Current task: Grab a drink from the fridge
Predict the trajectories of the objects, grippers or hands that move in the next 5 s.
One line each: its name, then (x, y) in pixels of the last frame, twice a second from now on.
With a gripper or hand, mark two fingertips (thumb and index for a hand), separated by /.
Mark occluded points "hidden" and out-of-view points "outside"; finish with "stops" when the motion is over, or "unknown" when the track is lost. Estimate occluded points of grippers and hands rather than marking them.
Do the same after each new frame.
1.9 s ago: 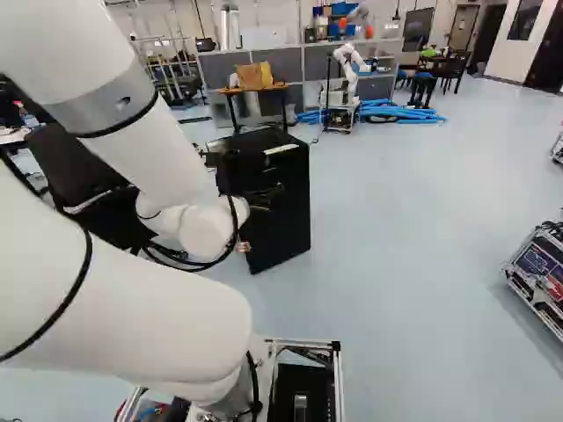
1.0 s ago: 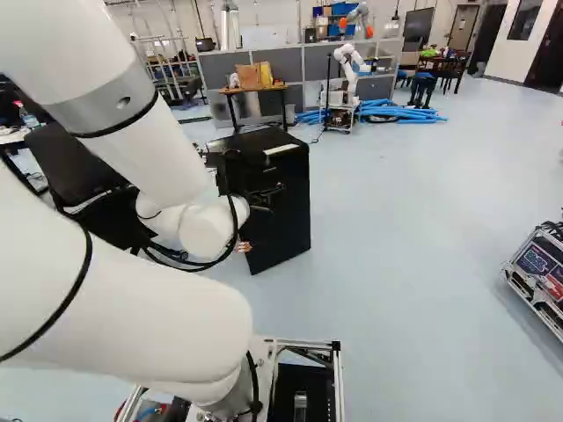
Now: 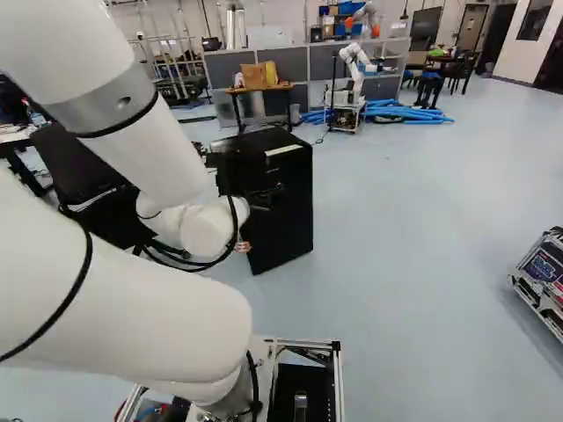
black mini fridge door: (274, 210) (271, 212) (277, 213) (283, 216) (290, 218) (300, 219) (310, 219) (320, 221) (325, 223) stops

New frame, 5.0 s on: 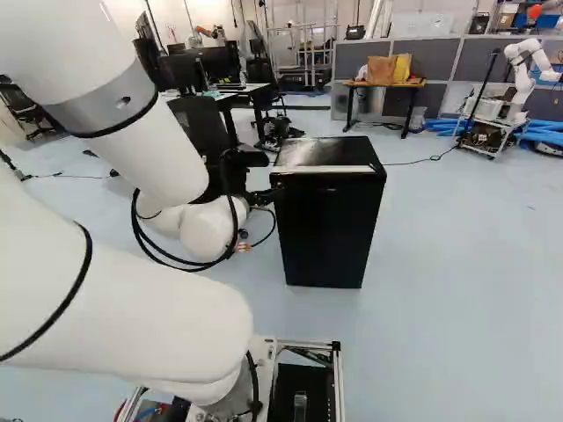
black gripper with orange fingertips: (246, 177)/(282, 186) (245, 177)/(281, 186) (245, 176)/(280, 185) (240, 174)/(277, 183) (236, 173)/(273, 182) (237, 174)/(273, 183) (242, 178)/(275, 187) (246, 180)/(277, 190) (251, 181)/(278, 193) (255, 182)/(279, 195) (256, 179)/(278, 193)

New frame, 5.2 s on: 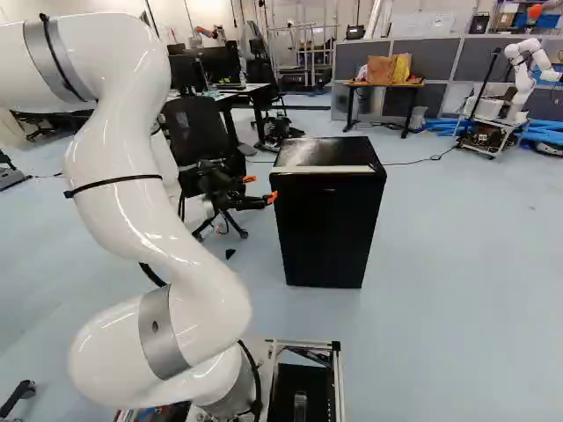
black gripper with orange fingertips: (256, 178)/(277, 193) (259, 177)/(279, 193) (261, 176)/(281, 193) (263, 175)/(282, 193) (265, 175)/(283, 193) (267, 175)/(284, 194) (269, 174)/(287, 194) (271, 174)/(289, 194) (273, 175)/(290, 196) (276, 176)/(291, 199) (278, 178)/(292, 203)

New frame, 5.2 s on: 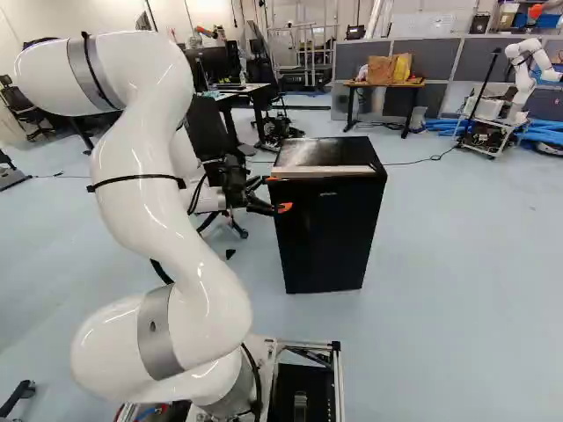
black mini fridge door: (326, 230) (326, 233) (326, 235) (327, 237) (328, 240) (329, 243) (332, 247) (335, 250) (339, 253) (347, 256) (354, 259)
black gripper with orange fingertips: (279, 178)/(292, 204) (282, 182)/(293, 209) (285, 186)/(293, 215) (288, 190)/(293, 221) (291, 194)/(291, 227) (294, 200)/(288, 235) (297, 207)/(286, 244) (305, 214)/(285, 251) (314, 218)/(289, 257) (334, 222)/(304, 256) (357, 226)/(321, 258)

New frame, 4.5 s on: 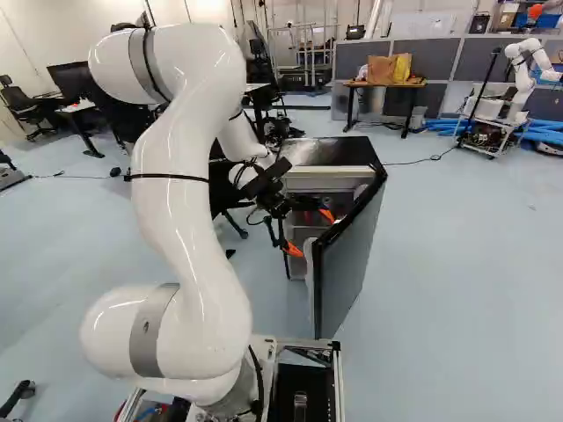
black mini fridge door: (347, 256) (354, 259) (376, 267) (399, 275) (416, 275) (422, 273) stops
black gripper with orange fingertips: (334, 222)/(304, 256) (357, 226)/(321, 258) (385, 227)/(347, 258) (413, 228)/(373, 258) (444, 225)/(403, 257) (455, 217)/(422, 255) (442, 205)/(425, 244) (424, 192)/(423, 232) (402, 181)/(418, 218) (375, 175)/(401, 206) (353, 173)/(385, 195)

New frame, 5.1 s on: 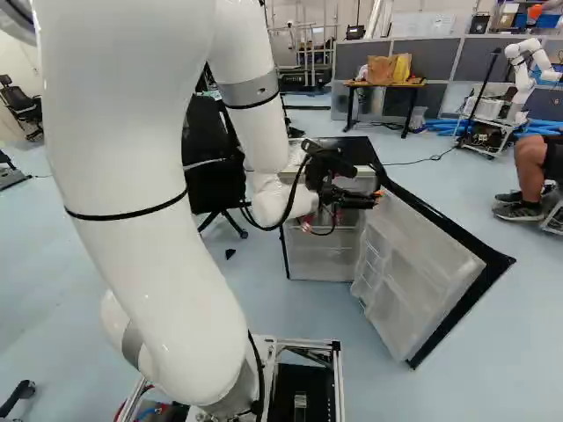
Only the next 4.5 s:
black gripper with orange fingertips: (348, 173)/(382, 193) (328, 177)/(364, 189) (309, 184)/(347, 190) (294, 192)/(333, 197) (287, 199)/(325, 204) (288, 204)/(324, 208) (291, 205)/(325, 208) (294, 205)/(326, 207) (298, 206)/(330, 208) (303, 207)/(334, 208)
human hand on the left: outside (508, 114)/(501, 117) (480, 114)/(473, 117) (442, 112)/(437, 115) (410, 112)/(404, 115) (386, 115)/(380, 119) (368, 119)/(361, 124) (366, 123)/(359, 127) (385, 127)/(381, 132) (405, 130)/(402, 137)
human hand on the right: outside (508, 117)/(500, 121) (481, 116)/(473, 119) (445, 113)/(437, 118) (414, 113)/(406, 118) (391, 116)/(382, 121) (374, 121)/(366, 126) (376, 125)/(368, 130) (396, 127)/(392, 133) (413, 129)/(413, 135)

